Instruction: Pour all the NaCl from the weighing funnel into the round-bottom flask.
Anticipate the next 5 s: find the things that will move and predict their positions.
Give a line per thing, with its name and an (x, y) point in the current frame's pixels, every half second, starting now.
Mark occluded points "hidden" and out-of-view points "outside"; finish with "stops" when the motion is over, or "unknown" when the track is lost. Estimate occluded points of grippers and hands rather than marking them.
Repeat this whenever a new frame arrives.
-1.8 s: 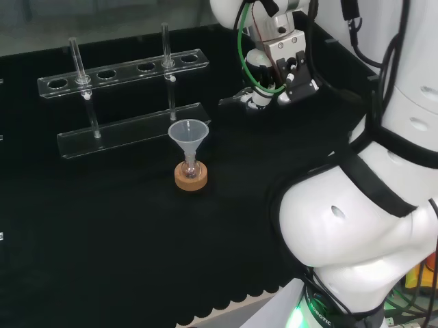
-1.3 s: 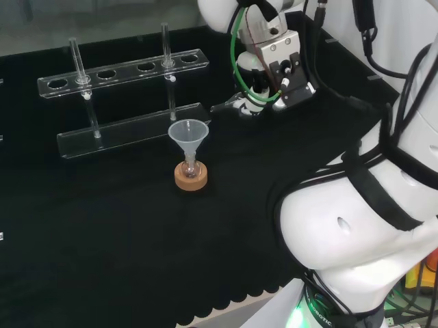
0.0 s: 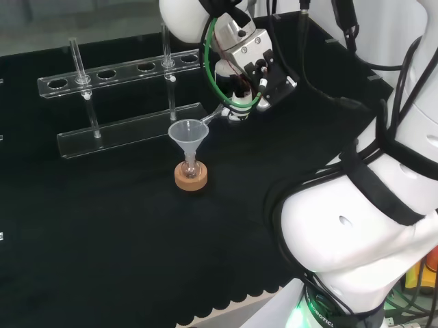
robot's hand: (236, 114) (235, 114) (234, 113) (234, 112) (233, 110) (233, 108) (231, 108) (231, 107) stops

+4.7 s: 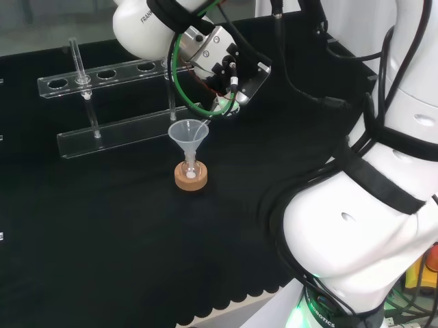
glass weighing funnel: (209, 114) (207, 113) (204, 107) (200, 102) (204, 111) (202, 115) hidden hidden hidden hidden hidden
robot's hand: (232, 104) (230, 104) (228, 94) (228, 80) (232, 100) (229, 100) (224, 101) (224, 100) (223, 99) (221, 98) (221, 96)

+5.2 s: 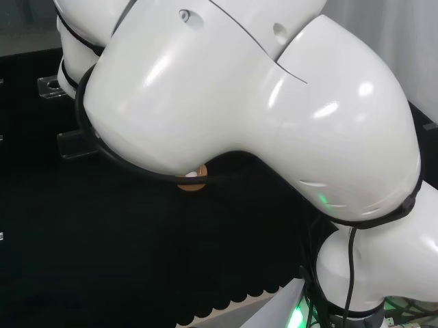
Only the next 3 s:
robot's hand: (221, 96) (222, 96) (223, 95) (225, 94) (226, 96) (227, 97) (232, 96)

